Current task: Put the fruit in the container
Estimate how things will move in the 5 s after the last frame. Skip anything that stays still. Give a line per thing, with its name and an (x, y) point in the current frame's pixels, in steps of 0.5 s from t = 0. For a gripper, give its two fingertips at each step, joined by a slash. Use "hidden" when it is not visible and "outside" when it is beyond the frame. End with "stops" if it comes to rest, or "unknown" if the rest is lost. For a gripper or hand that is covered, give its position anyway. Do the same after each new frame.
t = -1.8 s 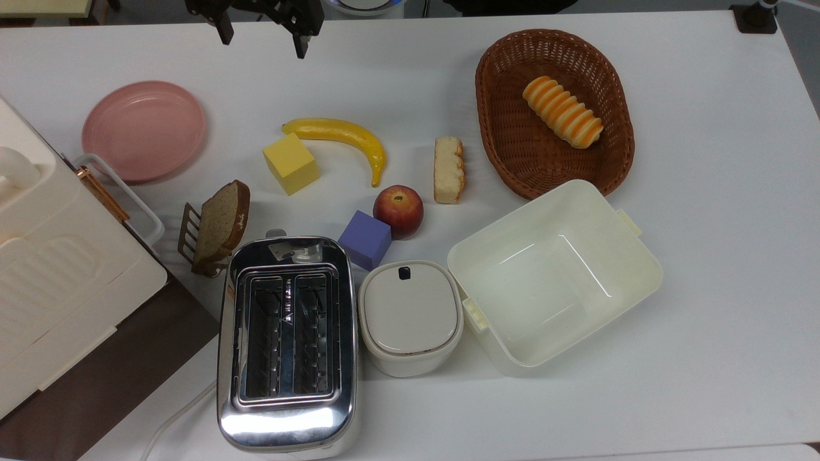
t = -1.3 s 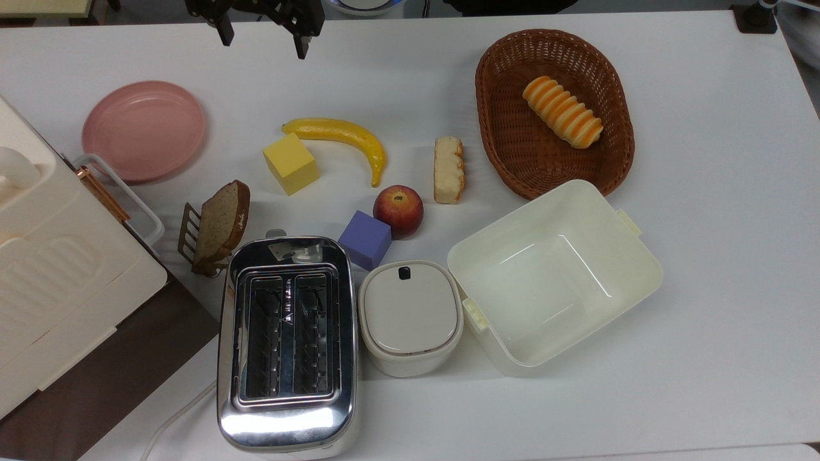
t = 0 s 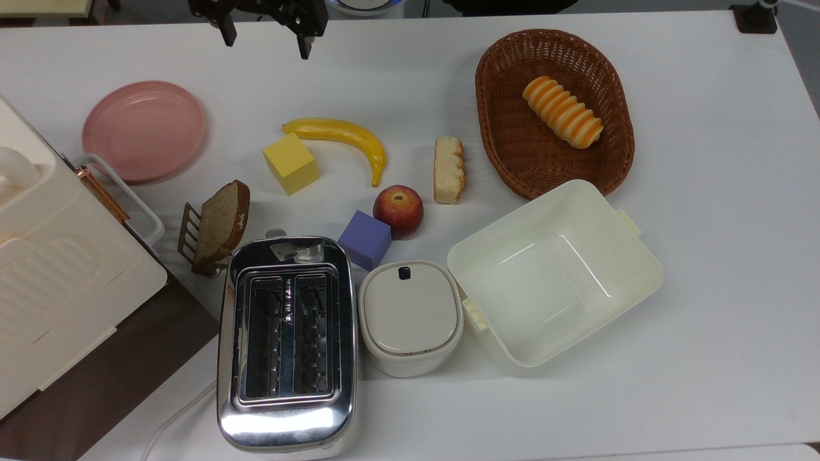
gripper: (234, 42)/(302, 55) (235, 44)/(302, 56) (267, 64)/(333, 73) (302, 81)/(364, 88) (321, 89)/(381, 84) (316, 98)/(367, 74) (334, 124)/(378, 96) (345, 155)/(390, 133) (340, 152)/(386, 133) stops

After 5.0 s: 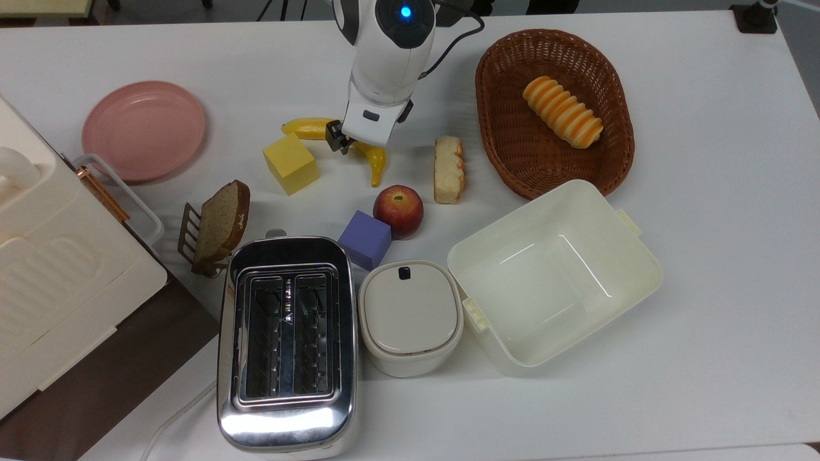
yellow banana: (345, 138) (344, 134) (347, 137) (371, 137) (443, 162) (487, 200) (501, 209) (517, 222) (532, 236) (538, 241) (543, 244)
gripper: (345, 151)/(383, 135) (355, 148)/(372, 141) (355, 154)/(374, 150) (377, 148)/(401, 147) (462, 175)/(489, 173) (500, 215)/(528, 212) (514, 214)/(543, 211) (525, 231)/(553, 228) (542, 248)/(570, 245) (546, 249)/(575, 246) (553, 251)/(582, 248)

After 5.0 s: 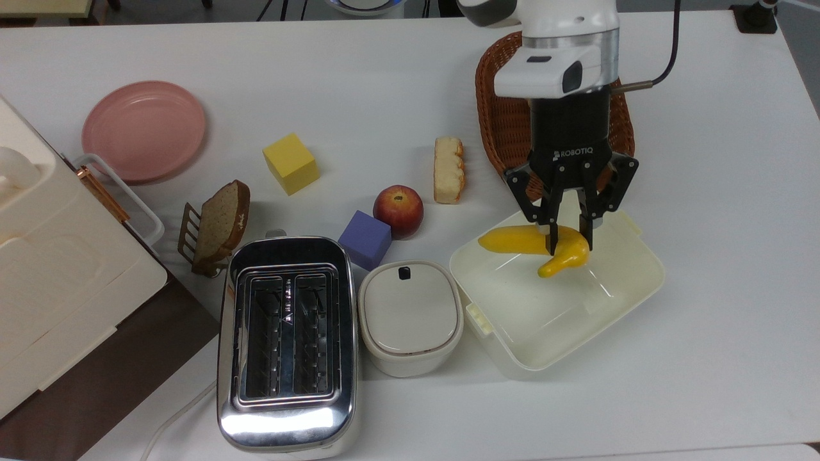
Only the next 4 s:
yellow banana: (543, 245) (545, 259) (545, 291) (540, 304) stops
gripper: (554, 253)/(583, 249) (556, 271)/(583, 267) (554, 272)/(595, 265) (538, 268)/(607, 258) (489, 206)/(564, 211) (387, 47)/(462, 66) (264, 2)/(332, 26) (250, 8)/(315, 29) (245, 10)/(310, 30)

